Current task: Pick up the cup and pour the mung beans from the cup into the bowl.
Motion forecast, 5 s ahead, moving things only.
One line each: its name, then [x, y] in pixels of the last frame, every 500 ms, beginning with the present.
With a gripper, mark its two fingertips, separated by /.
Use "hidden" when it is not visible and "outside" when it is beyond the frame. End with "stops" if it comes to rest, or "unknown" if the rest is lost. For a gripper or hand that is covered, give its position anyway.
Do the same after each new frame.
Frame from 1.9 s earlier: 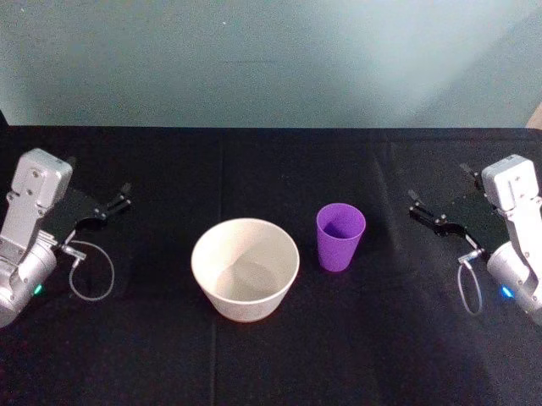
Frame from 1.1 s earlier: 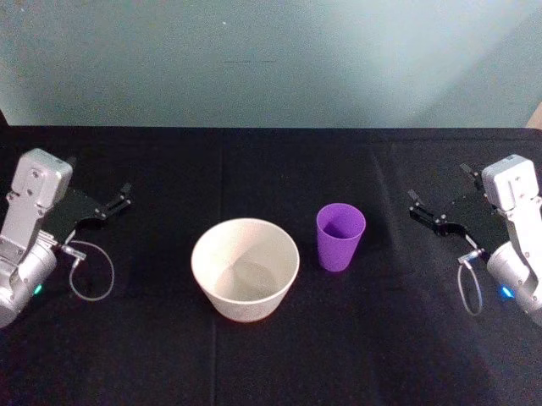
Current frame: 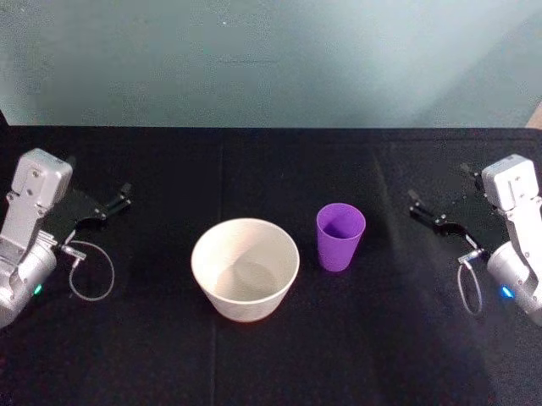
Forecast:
purple cup: [340, 236] [340, 236] [340, 236] [340, 236] [340, 236] [340, 236] [340, 236] [340, 236] [342, 228] [344, 218] [346, 208]
robot's right gripper: [412, 197]/[461, 171] [412, 197]/[461, 171] [415, 215]/[462, 186] [394, 255]/[437, 222] [353, 265]/[394, 230] [331, 263]/[370, 231] [321, 253]/[361, 224] [310, 247]/[350, 220] [310, 243]/[346, 219] [315, 234]/[344, 214] [319, 213]/[350, 192]

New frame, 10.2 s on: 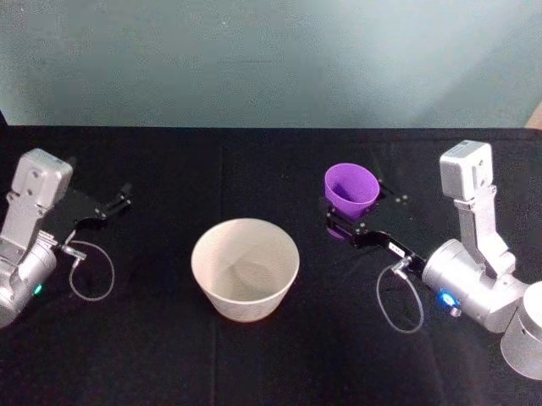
purple cup: [350, 200] [350, 200] [349, 199] [342, 197] [316, 199] [302, 205] [291, 211] [285, 215] [282, 218] [280, 220] [277, 222]
green mung beans: hidden hidden hidden hidden [318, 211] hidden hidden hidden hidden hidden [273, 237]
robot's right gripper: [322, 204]/[353, 183] [322, 204]/[353, 183] [322, 204]/[353, 183] [318, 203]/[349, 178] [298, 212]/[323, 176] [282, 218]/[298, 177] [279, 225]/[288, 183] [272, 229]/[276, 188] [272, 233]/[271, 193] [271, 235]/[265, 197] [271, 237]/[263, 200]

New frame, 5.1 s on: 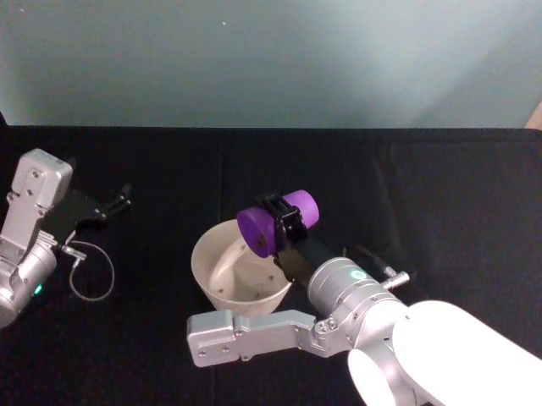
green mung beans: [273, 237] [268, 239] [266, 241] [265, 243] [265, 244] [262, 247] [255, 258] [248, 270] [245, 277] stops
robot's right gripper: [270, 237]/[262, 200] [268, 239]/[259, 201] [268, 239]/[258, 202] [267, 239]/[257, 202] [270, 240]/[259, 204] [269, 241]/[256, 206] [270, 239]/[256, 205] [270, 239]/[255, 205] [271, 240]/[254, 207] [273, 234]/[253, 203] [274, 233]/[249, 206]

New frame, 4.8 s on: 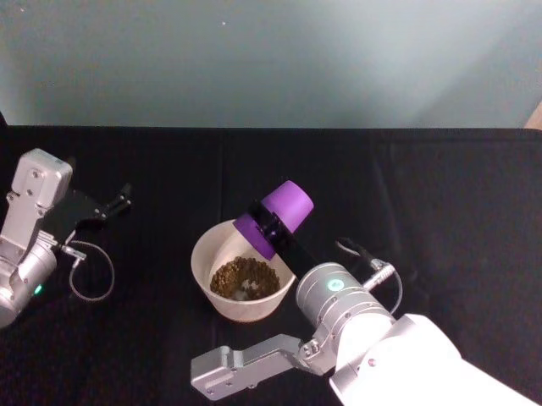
purple cup: [273, 219] [270, 218] [265, 217] [260, 225] [267, 219] [292, 208] [312, 203] [334, 202] [337, 202] [336, 208] [336, 216]
robot's right gripper: [274, 233]/[251, 204] [275, 231]/[246, 206] [274, 226]/[238, 210] [271, 230]/[232, 220] [272, 232]/[240, 212] [283, 222]/[278, 184] [297, 215]/[310, 175] [319, 211]/[346, 176] [310, 208]/[341, 182] [312, 208]/[343, 190] [310, 217]/[341, 199]

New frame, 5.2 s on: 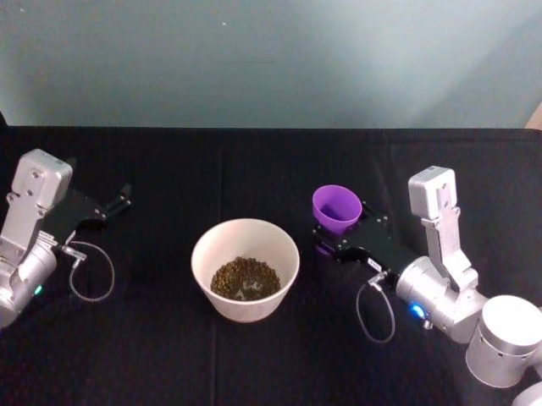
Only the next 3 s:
robot's right gripper: [310, 221]/[340, 203] [304, 226]/[343, 203] [316, 192]/[361, 166] [374, 171]/[426, 153] [384, 201]/[431, 183] [385, 206]/[432, 188] [384, 205]/[431, 187]

